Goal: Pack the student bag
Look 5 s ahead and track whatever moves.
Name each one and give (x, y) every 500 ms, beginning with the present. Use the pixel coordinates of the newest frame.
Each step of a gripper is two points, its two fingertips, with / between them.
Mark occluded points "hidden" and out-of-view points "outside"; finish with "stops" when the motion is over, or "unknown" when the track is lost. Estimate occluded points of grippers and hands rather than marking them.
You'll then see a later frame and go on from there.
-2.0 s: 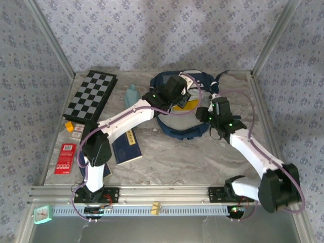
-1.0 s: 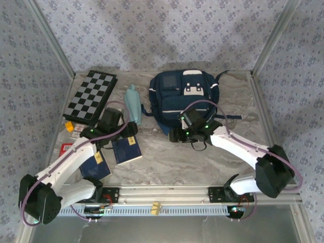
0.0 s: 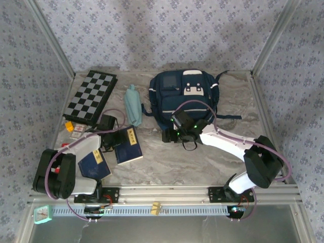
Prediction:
navy book with yellow label: (128, 145) (141, 144) (140, 144) (139, 144) (139, 144) (140, 143) (143, 136) (150, 121) (155, 112) (156, 106) (156, 106)
robot's left gripper: (114, 144)/(126, 139) (128, 139)/(139, 136) (125, 147)/(134, 144) (127, 148)/(135, 145) (126, 148)/(134, 145) (127, 148)/(135, 145) (125, 142)/(135, 137) (127, 127)/(134, 121) (139, 120)/(144, 117) (146, 116)/(148, 114) (148, 113)/(148, 113)
robot's right gripper: (165, 137)/(175, 137) (157, 138)/(167, 138) (147, 142)/(156, 143) (143, 143)/(152, 143) (142, 140)/(149, 141) (145, 142)/(147, 142) (147, 138)/(148, 138) (159, 116)/(159, 116) (163, 112)/(164, 112) (165, 108)/(165, 108) (166, 109)/(171, 112)

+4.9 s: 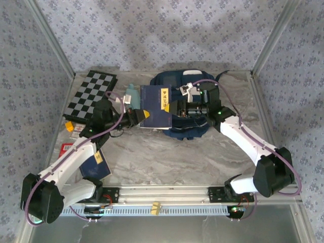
navy book with yellow label: (156, 107) (158, 105) (160, 103) (169, 105) (189, 113) (210, 122) (218, 125) (218, 125) (212, 122) (202, 118) (190, 113)
robot's left gripper: (148, 114)/(148, 114) (153, 109)/(153, 108) (153, 109)/(153, 108) (152, 110)/(156, 109) (160, 115)/(167, 120) (178, 114)/(183, 122) (182, 117)/(186, 125) (187, 118)/(187, 118) (187, 109)/(187, 109) (185, 101)/(185, 101) (184, 94)/(184, 94)
robot's right gripper: (165, 109)/(168, 110) (165, 111)/(171, 117) (167, 106)/(170, 109) (173, 111)/(173, 111) (199, 119)/(200, 120) (218, 129)/(218, 130) (219, 131)/(219, 132) (219, 130)/(220, 131) (221, 131)/(221, 132) (213, 130)/(214, 131) (194, 117)/(194, 117)

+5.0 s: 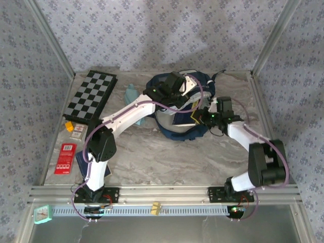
robot's left gripper: (183, 94)/(183, 94) (183, 93)/(183, 93) (182, 94)/(182, 94) (182, 94)/(183, 94) (182, 93)/(182, 93) (182, 96)/(182, 96) (170, 107)/(177, 111) (112, 124)/(129, 119) (79, 158)/(91, 142) (77, 173)/(87, 156) (84, 171)/(94, 154)
robot's right gripper: (192, 116)/(193, 116) (192, 115)/(198, 119) (187, 127)/(189, 127) (186, 121)/(187, 121) (193, 113)/(195, 114) (198, 114)/(203, 114) (199, 123)/(205, 124) (169, 135)/(180, 133) (151, 135)/(163, 133) (148, 136)/(160, 133) (148, 136)/(160, 134)

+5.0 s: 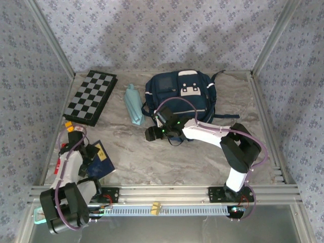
navy book with yellow label: (97, 161) (107, 154) (116, 145) (125, 137) (125, 137) (125, 137) (124, 137) stops
robot's left gripper: (85, 171)/(94, 154) (97, 162)/(109, 148) (102, 152)/(113, 139) (114, 139)/(125, 130) (105, 142)/(113, 134) (108, 145)/(115, 136) (108, 146)/(116, 138) stops
robot's right gripper: (148, 136)/(160, 134) (150, 134)/(162, 133) (150, 135)/(161, 133) (148, 135)/(159, 134) (133, 133)/(142, 132) (131, 134)/(139, 133) (128, 137)/(136, 136) (126, 136)/(135, 135) (124, 137)/(133, 136) (121, 134)/(128, 134) (125, 135)/(128, 135)

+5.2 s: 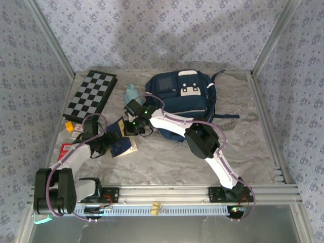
navy book with yellow label: (121, 137) (128, 132) (138, 118) (147, 109) (148, 107) (147, 106) (146, 106) (146, 108) (145, 108) (146, 110) (144, 120)
robot's left gripper: (109, 146)/(117, 139) (101, 135)/(109, 125) (109, 128)/(115, 116) (127, 119)/(132, 108) (133, 108)/(134, 96) (134, 109)/(136, 98) (129, 122)/(136, 115) (134, 123)/(137, 119) (138, 121)/(138, 120) stops
robot's right gripper: (126, 135)/(126, 135) (128, 130)/(128, 130) (143, 116)/(143, 116) (149, 100)/(149, 100) (146, 92)/(147, 92) (150, 97)/(150, 97) (148, 97)/(148, 97) (146, 99)/(146, 99) (145, 99)/(145, 99) (148, 103)/(150, 104) (154, 113)/(161, 118)

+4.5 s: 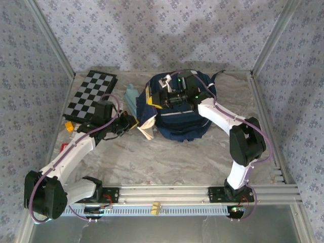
navy book with yellow label: (146, 110) (144, 120) (141, 130) (139, 131) (137, 131) (136, 128) (134, 123) (133, 118) (136, 107) (142, 104) (147, 98)
robot's left gripper: (137, 122)/(137, 122) (136, 120)/(136, 120) (128, 120)/(131, 118) (121, 136)/(128, 131) (126, 134)/(129, 132) (125, 136)/(127, 134) (124, 137)/(127, 135) (113, 131)/(121, 123) (125, 120)/(130, 113) (137, 112)/(137, 111) (144, 103)/(145, 102)
robot's right gripper: (148, 103)/(149, 104) (153, 113)/(161, 118) (153, 119)/(164, 125) (141, 132)/(157, 133) (135, 132)/(150, 131) (132, 130)/(142, 130) (137, 132)/(141, 131) (138, 128)/(138, 128) (144, 106)/(145, 106) (150, 105)/(152, 106) (153, 106)/(161, 112)

